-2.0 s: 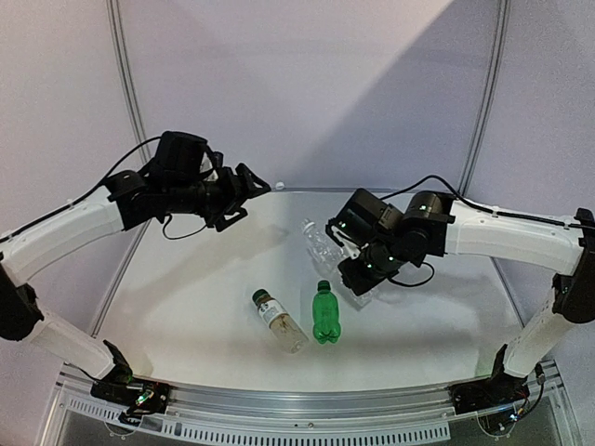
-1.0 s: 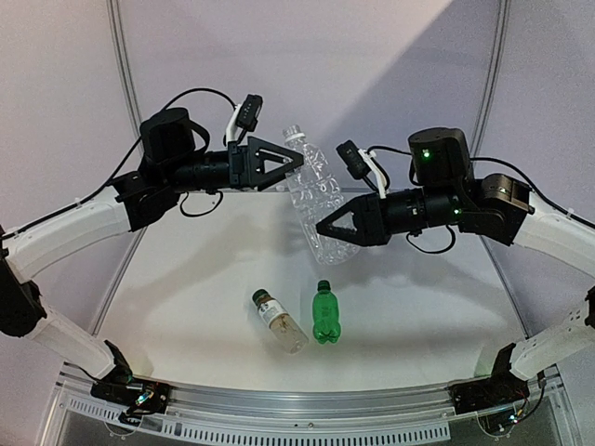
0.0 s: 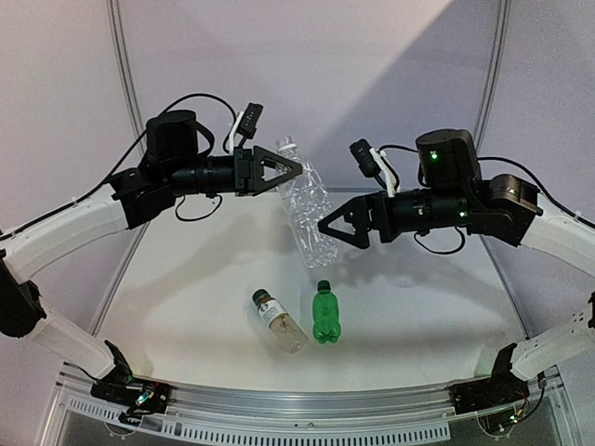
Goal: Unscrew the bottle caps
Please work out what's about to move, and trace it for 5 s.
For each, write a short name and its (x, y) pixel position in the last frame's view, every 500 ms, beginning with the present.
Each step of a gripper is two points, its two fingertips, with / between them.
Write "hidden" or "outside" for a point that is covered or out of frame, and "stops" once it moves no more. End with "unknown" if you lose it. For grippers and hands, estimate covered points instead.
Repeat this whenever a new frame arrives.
clear plastic bottle: (307, 204) (223, 228) (194, 254) (192, 265) (190, 256) (189, 248) (189, 241) stops
robot's left gripper: (294, 172)/(299, 168) (204, 204)/(220, 204) (182, 238)/(199, 238) (175, 252)/(196, 248) (169, 254)/(201, 249) (167, 242)/(200, 238) (164, 228)/(201, 217) (180, 225)/(217, 213) (182, 226)/(218, 215) (185, 230)/(220, 221) (189, 229)/(223, 221)
robot's right gripper: (320, 227)/(344, 218) (364, 232)/(398, 222) (368, 237)/(403, 227) (364, 240)/(399, 229) (364, 246)/(398, 234) (357, 255)/(391, 242) (324, 287)/(358, 280) (310, 312)/(349, 312) (309, 306)/(348, 311) (308, 315)/(342, 321) (309, 320)/(338, 325)

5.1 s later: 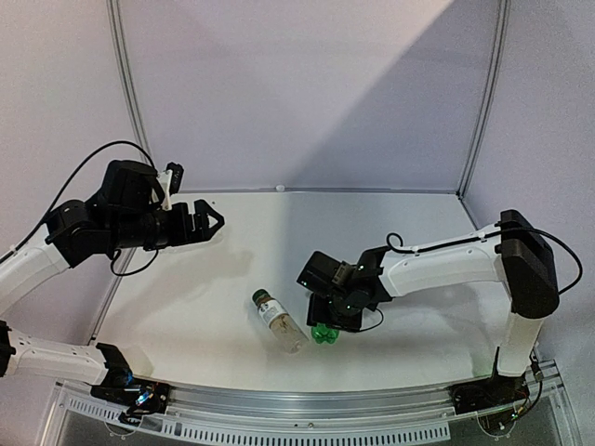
green plastic bottle: (324, 314) (325, 307) (303, 260) (300, 223) (304, 202) (293, 211) (293, 207) (295, 210) (290, 219) (303, 219) (284, 222)
green bottle cap: hidden hidden (291, 220) (285, 177) (287, 153) (277, 164) (278, 159) (280, 164) (274, 181) (287, 179) (266, 174)
robot's left gripper: (190, 229)/(224, 221) (207, 224)/(236, 224) (234, 198)/(241, 193) (265, 145)/(260, 132) (278, 148)/(274, 137) (278, 149)/(274, 142) (278, 162)/(277, 155) (280, 162)/(282, 157) (268, 181)/(275, 174) (238, 192)/(259, 172) (236, 169)/(231, 160)
robot's right gripper: (312, 320)/(338, 324) (315, 315)/(338, 316) (295, 273)/(315, 271) (295, 242)/(313, 234) (301, 223)/(316, 213) (290, 231)/(305, 223) (290, 228)/(305, 220) (292, 226)/(309, 219) (288, 234)/(310, 224) (299, 237)/(320, 229) (282, 245)/(297, 237)

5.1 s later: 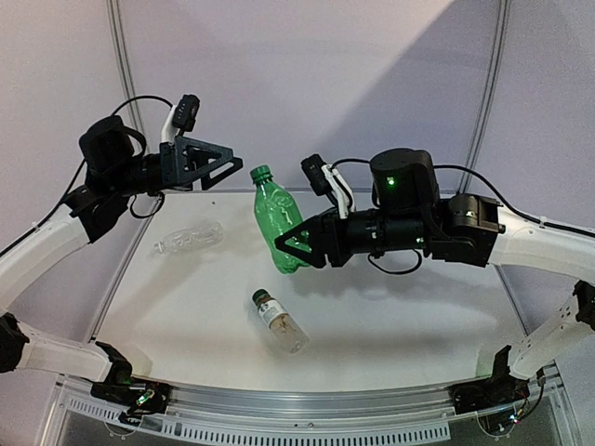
green plastic bottle: (279, 223) (273, 222) (269, 223) (276, 224) (296, 226) (314, 226) (318, 229) (291, 222) (283, 228) (290, 220) (302, 210)
green bottle cap: (260, 173) (252, 170) (249, 171) (257, 176) (277, 186) (297, 188) (304, 184) (275, 169) (266, 174) (276, 172) (287, 174)
robot's left gripper: (241, 162)/(231, 154) (250, 160)/(241, 153) (257, 166)/(251, 162) (260, 168)/(258, 164) (284, 193)/(289, 186) (276, 193)/(294, 170) (254, 170)/(249, 159) (265, 165)/(252, 161) (272, 172)/(266, 170) (284, 167)/(283, 164) (285, 181)/(293, 174)
robot's right gripper: (277, 243)/(292, 236) (271, 240)/(284, 233) (267, 243)/(280, 237) (271, 240)/(286, 234) (299, 248)/(321, 239) (316, 240)/(338, 231) (310, 248)/(328, 242) (286, 241)/(300, 235) (279, 249)/(292, 242) (286, 238)/(303, 232) (298, 232)/(320, 223)

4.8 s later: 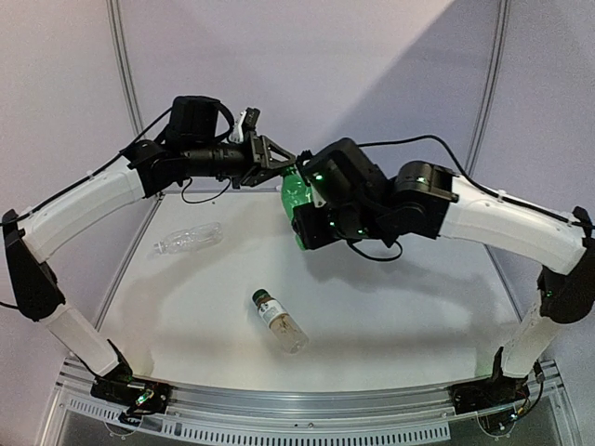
green plastic bottle: (301, 208) (302, 213) (290, 218) (279, 224) (273, 224) (277, 214) (282, 205) (303, 214) (313, 223) (294, 220) (282, 219)
green bottle cap: (288, 170) (286, 179) (274, 179) (262, 179) (255, 177) (259, 174) (263, 170) (288, 176) (301, 179) (283, 169) (270, 165)
robot's left gripper: (288, 169)/(295, 162) (276, 185)/(292, 172) (237, 170)/(242, 154) (251, 172)/(241, 167) (256, 176)/(252, 173) (264, 166)/(263, 163) (262, 166)/(269, 160) (251, 183)/(269, 163) (215, 181)/(221, 172) (234, 173)/(228, 168) (255, 172)/(242, 170)
robot's right gripper: (296, 223)/(318, 217) (299, 232)/(320, 224) (302, 245)/(321, 238) (276, 240)/(289, 235) (268, 249)/(280, 245) (270, 234)/(285, 231) (280, 219)/(300, 210) (294, 231)/(313, 223) (308, 243)/(326, 238) (285, 243)/(297, 239) (277, 241)/(288, 238)

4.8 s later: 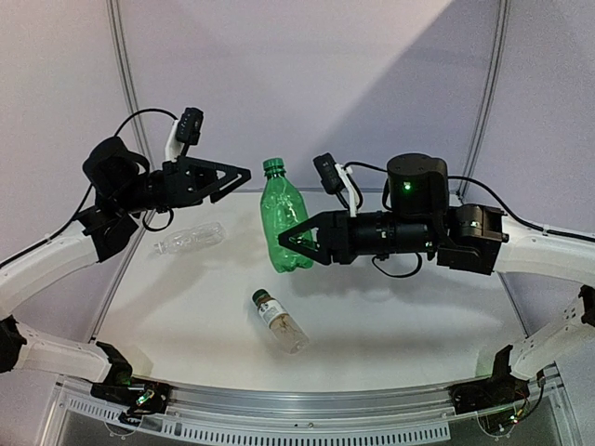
green plastic bottle: (284, 218) (276, 220) (291, 223) (305, 226) (327, 224) (307, 221) (275, 222) (269, 228) (278, 228) (295, 237) (313, 243)
green bottle cap: (273, 164) (262, 166) (275, 177) (288, 189) (311, 188) (292, 177) (262, 170) (254, 177) (264, 182) (278, 199) (320, 219)
robot's left gripper: (248, 173)/(236, 171) (263, 166)/(254, 163) (271, 162)/(267, 160) (289, 179)/(296, 173) (275, 200)/(299, 181) (232, 181)/(239, 168) (259, 177)/(250, 169) (258, 173)/(254, 171) (271, 173)/(275, 169) (275, 199)/(282, 193) (248, 201)/(267, 184)
robot's right gripper: (281, 240)/(291, 237) (272, 242)/(282, 239) (276, 237)/(288, 234) (308, 233)/(327, 226) (327, 244)/(346, 237) (309, 253)/(325, 249) (269, 245)/(280, 241) (261, 251)/(272, 247) (280, 236)/(297, 232) (296, 253)/(313, 245) (322, 252)/(339, 247)

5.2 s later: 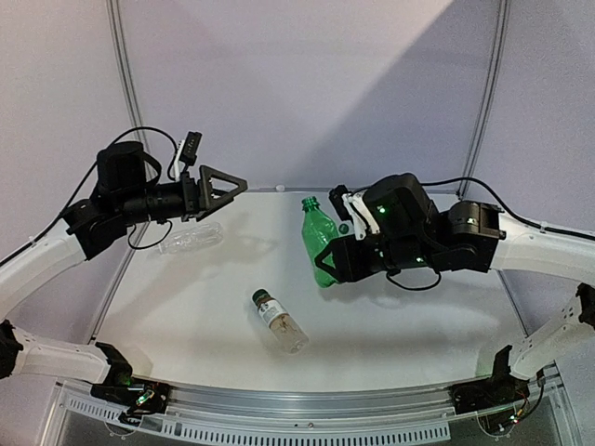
green plastic bottle: (322, 244) (302, 234) (289, 241) (285, 242) (283, 243) (274, 247) (253, 253) (255, 246) (258, 255) (254, 269) (256, 273)
robot's left gripper: (233, 196)/(246, 185) (250, 194)/(246, 192) (276, 190)/(268, 190) (284, 198)/(280, 199) (284, 201)/(281, 201) (267, 208)/(269, 210) (244, 223)/(251, 226) (247, 220)/(255, 223) (249, 219)/(260, 225) (254, 225)/(265, 231) (249, 221)/(265, 230)
robot's right gripper: (317, 261)/(333, 257) (296, 252)/(308, 248) (286, 261)/(296, 256) (283, 263)/(294, 257) (281, 264)/(297, 257) (281, 266)/(307, 258) (293, 259)/(327, 253) (296, 259)/(330, 252) (294, 257)/(328, 249) (294, 259)/(327, 251) (298, 260)/(331, 252)

